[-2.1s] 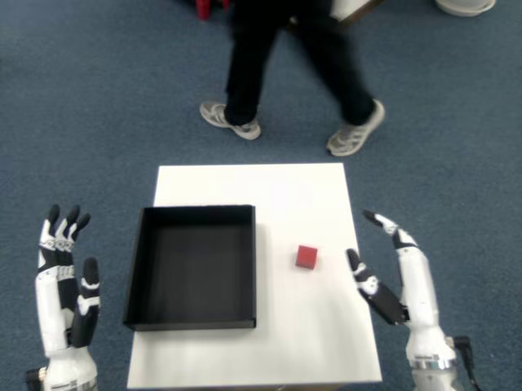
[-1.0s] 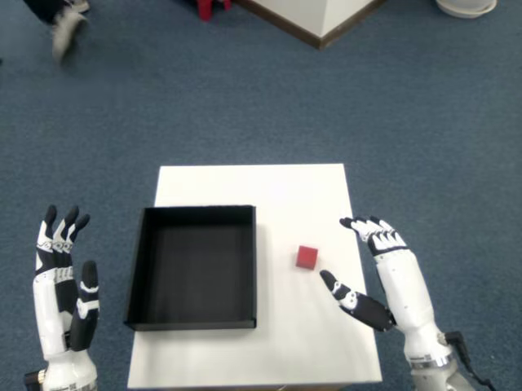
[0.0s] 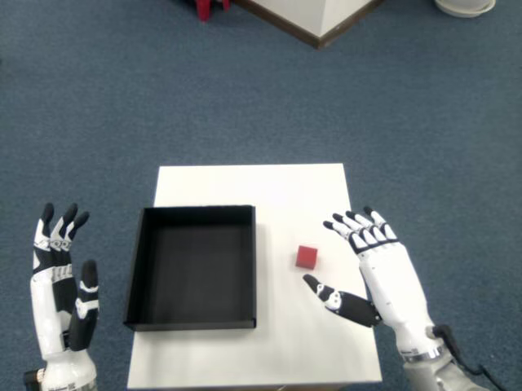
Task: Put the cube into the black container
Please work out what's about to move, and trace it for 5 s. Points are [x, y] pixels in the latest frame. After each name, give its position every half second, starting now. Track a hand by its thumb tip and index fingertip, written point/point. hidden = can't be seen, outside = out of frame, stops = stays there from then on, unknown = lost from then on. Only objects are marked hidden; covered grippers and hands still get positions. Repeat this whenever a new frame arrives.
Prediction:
left robot hand: [90, 261]/[49, 204] [86, 261]/[47, 206] [89, 263]/[51, 212] [87, 262]/[48, 211] [85, 264]/[45, 211] [86, 265]/[46, 211] [86, 264]/[46, 209] [84, 262]/[44, 205] [80, 263]/[42, 203] [79, 264]/[42, 202] [68, 274]/[31, 209]
right robot hand: [305, 276]/[325, 223] [296, 285]/[315, 234] [295, 286]/[314, 236] [298, 284]/[317, 233] [299, 273]/[318, 222] [298, 269]/[317, 219] [300, 273]/[318, 228] [300, 272]/[317, 233] [295, 274]/[312, 238] [288, 281]/[304, 245] [291, 277]/[307, 242]

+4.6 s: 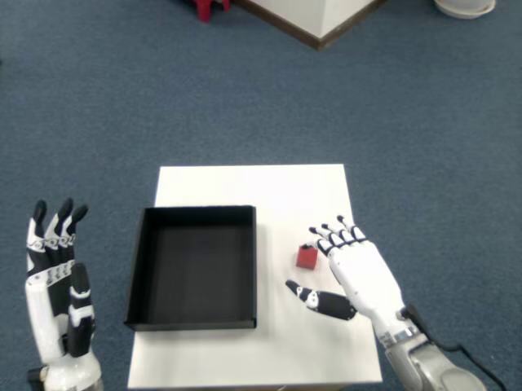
left robot hand: [78, 265]/[42, 202] [66, 276]/[28, 211] [60, 284]/[21, 217] [61, 286]/[21, 220] [60, 283]/[18, 217] [59, 279]/[14, 212] [58, 275]/[11, 207] [61, 277]/[12, 209] [61, 281]/[11, 211] [58, 281]/[7, 212] [54, 280]/[4, 212]
right robot hand: [287, 283]/[303, 247] [292, 276]/[308, 240] [293, 270]/[310, 234] [295, 265]/[312, 228] [298, 268]/[316, 231] [302, 272]/[320, 236] [305, 277]/[323, 242] [296, 281]/[313, 243] [287, 277]/[302, 239] [287, 273]/[301, 237] [291, 271]/[304, 240]

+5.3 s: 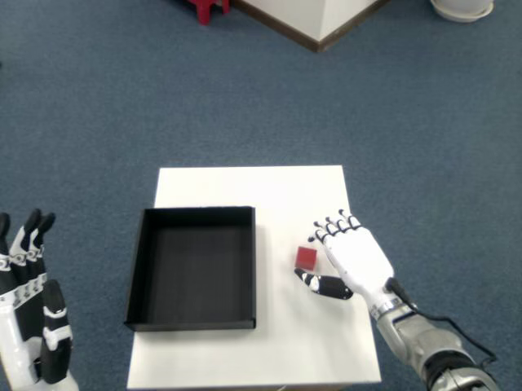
left robot hand: [51, 281]/[3, 214] [48, 280]/[1, 213] [55, 284]/[6, 212] [67, 287]/[17, 217] [70, 287]/[20, 218] [67, 283]/[16, 213] [65, 283]/[14, 213] [67, 292]/[20, 223] [66, 306]/[20, 237] [65, 309]/[18, 242] [72, 298]/[27, 237]
right robot hand: [296, 270]/[309, 240] [301, 272]/[316, 250] [316, 274]/[327, 277] [315, 280]/[321, 260] [310, 280]/[318, 250] [307, 275]/[318, 242] [299, 275]/[310, 239] [295, 284]/[307, 248] [297, 283]/[309, 248] [296, 282]/[308, 247] [294, 275]/[308, 237]

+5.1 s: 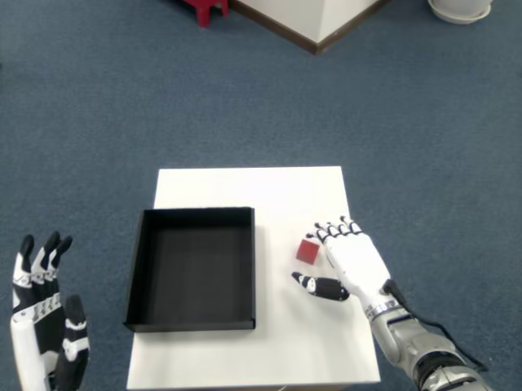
left robot hand: [73, 296]/[29, 236] [76, 290]/[32, 229] [75, 288]/[32, 229] [78, 286]/[36, 232] [78, 271]/[35, 218] [86, 292]/[48, 247] [92, 302]/[56, 259] [92, 311]/[57, 269] [89, 318]/[55, 274] [88, 321]/[55, 276] [88, 323]/[57, 276]
right robot hand: [294, 275]/[308, 236] [289, 268]/[303, 229] [292, 265]/[307, 227] [296, 262]/[311, 226] [300, 250]/[316, 215] [303, 280]/[319, 246] [306, 288]/[322, 255] [308, 287]/[322, 253] [310, 278]/[325, 244] [310, 273]/[325, 238] [309, 269]/[324, 233]

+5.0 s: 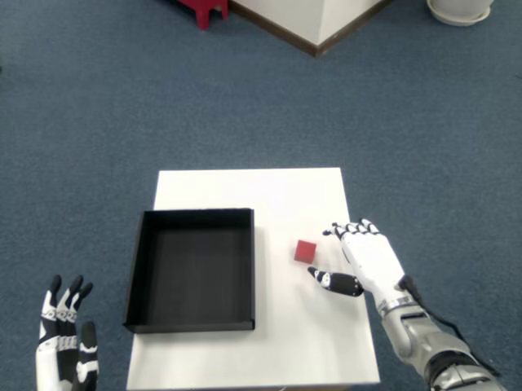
left robot hand: [88, 323]/[57, 276] [93, 323]/[62, 275] [101, 327]/[71, 279] [106, 337]/[78, 289] [107, 350]/[82, 305] [108, 363]/[85, 320] [105, 370]/[84, 327] [98, 372]/[76, 330] [90, 377]/[66, 336] [90, 373]/[64, 334] [87, 370]/[62, 331]
right robot hand: [309, 269]/[324, 233] [308, 271]/[323, 236] [311, 279]/[326, 246] [315, 286]/[330, 254] [314, 289]/[330, 257] [314, 291]/[330, 259] [311, 288]/[326, 255] [304, 281]/[319, 247] [297, 276]/[312, 240] [295, 272]/[310, 236] [295, 271]/[311, 235]

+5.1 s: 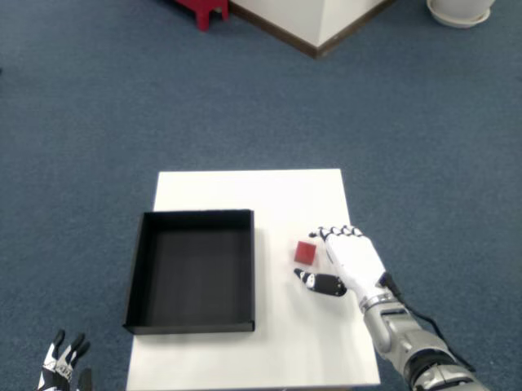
left robot hand: [86, 370]/[62, 331] [83, 368]/[59, 327] [80, 368]/[57, 323] [76, 369]/[56, 320] [72, 369]/[54, 319] [72, 370]/[54, 317] [67, 371]/[47, 315] [63, 373]/[41, 313] [60, 379]/[37, 316] [58, 389]/[34, 321] [58, 389]/[35, 325]
right robot hand: [295, 270]/[311, 235] [297, 268]/[312, 237] [299, 267]/[313, 240] [300, 268]/[313, 245] [299, 270]/[312, 249] [298, 268]/[311, 245] [294, 261]/[308, 231] [290, 253]/[305, 216] [291, 254]/[304, 214] [294, 261]/[306, 220] [298, 269]/[309, 230]

